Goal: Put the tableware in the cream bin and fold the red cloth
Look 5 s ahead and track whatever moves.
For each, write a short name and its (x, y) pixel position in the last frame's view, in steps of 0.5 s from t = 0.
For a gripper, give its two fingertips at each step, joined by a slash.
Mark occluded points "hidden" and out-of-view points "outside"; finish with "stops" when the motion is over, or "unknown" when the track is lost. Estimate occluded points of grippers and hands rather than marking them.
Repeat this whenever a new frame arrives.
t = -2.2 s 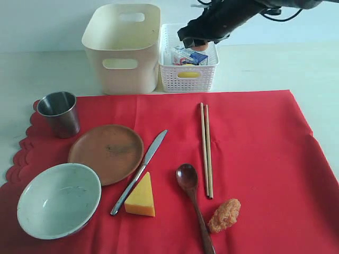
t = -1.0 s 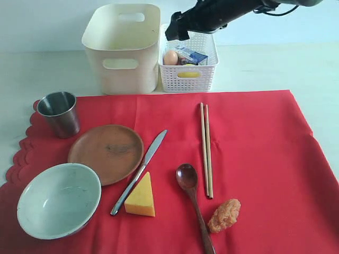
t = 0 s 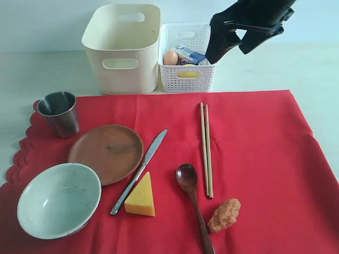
fried chicken nugget: (225, 215) (225, 215) (225, 215) (225, 215) (225, 215) (225, 215) (225, 215) (225, 215) (228, 202) (235, 181) (220, 108)
robot's right gripper: (208, 59)/(239, 52) (226, 63)/(260, 52) (227, 79)/(258, 63) (224, 126)/(243, 105) (227, 145)/(234, 119) (237, 200)/(231, 164) (233, 226)/(219, 186) (234, 237)/(219, 197) (238, 230)/(226, 203) (246, 204)/(233, 175) (215, 127)/(211, 98)

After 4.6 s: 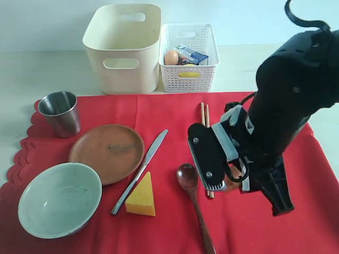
fried chicken nugget: (236, 176) (216, 91) hidden hidden (189, 33) (188, 46) (189, 47) (189, 47) hidden hidden hidden
robot's right gripper: (244, 192)/(232, 163) (204, 102)/(206, 73) outside (184, 21)/(200, 7) (185, 45)/(201, 29) (196, 42)/(221, 20) (198, 43)/(228, 25) (189, 60)/(222, 50) (166, 104)/(199, 88) (131, 193)/(162, 157) (131, 213)/(165, 181)

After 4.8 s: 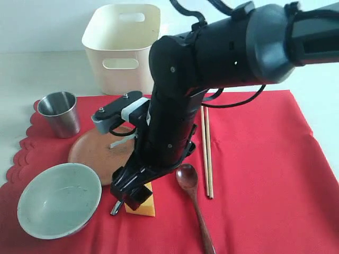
yellow cheese wedge: (141, 198) (142, 198) (142, 198) (145, 196) (148, 175) (162, 117) (195, 46) (204, 28) (196, 45) (192, 55) (192, 55)
robot's right gripper: (129, 204)/(164, 171) (125, 217)/(161, 188) (114, 220)/(151, 189) (129, 214)/(152, 193) (131, 209)/(154, 185) (142, 134)/(165, 107) (183, 38)/(212, 22) (187, 34)/(209, 24) (180, 59)/(198, 49) (181, 64)/(204, 51) (184, 46)/(211, 32)

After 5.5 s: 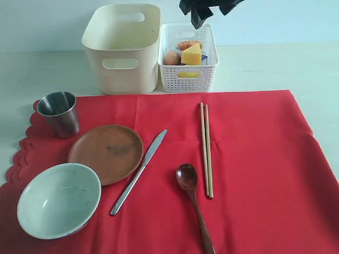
pair of wooden chopsticks: (207, 151) (207, 151) (207, 151) (207, 151) (207, 151) (207, 151) (208, 151) (213, 150) (210, 120) (200, 83) (162, 15)
robot's right gripper: (195, 26)/(222, 14) (206, 43)/(233, 32) (227, 87)/(256, 75) (218, 114)/(246, 107) (200, 135)/(225, 130) (194, 138)/(217, 131) (194, 145)/(217, 138) (200, 143)/(210, 140) (202, 143)/(209, 140) (184, 66)/(192, 62) outside

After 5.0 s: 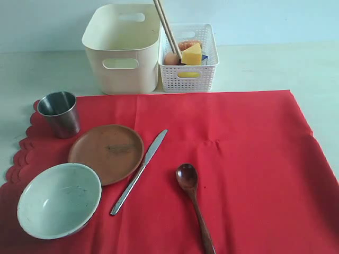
pair of wooden chopsticks: (162, 15) (140, 4) (135, 1) (131, 6) (130, 22) (130, 32) (127, 57) (126, 62) stops
robot's right gripper: outside outside outside outside (118, 0)/outside (115, 3)/outside outside (145, 6)/outside (108, 58)/(115, 54) (157, 108)/(164, 104) (189, 137)/(197, 134)

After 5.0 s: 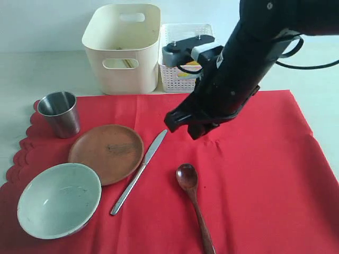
dark wooden spoon: (195, 204) (195, 204) (195, 204) (197, 206) (193, 200) (176, 168) (150, 115) (105, 21) (106, 5) (112, 19) (115, 28)
robot's right gripper: (189, 137)/(197, 134) (181, 172)/(189, 165) (184, 201)/(201, 184) (193, 227)/(209, 208) (185, 223)/(199, 206) (189, 212)/(192, 208) (150, 129)/(154, 125) (79, 4)/(86, 0) outside (102, 12)/(106, 10) (98, 22)/(113, 12)

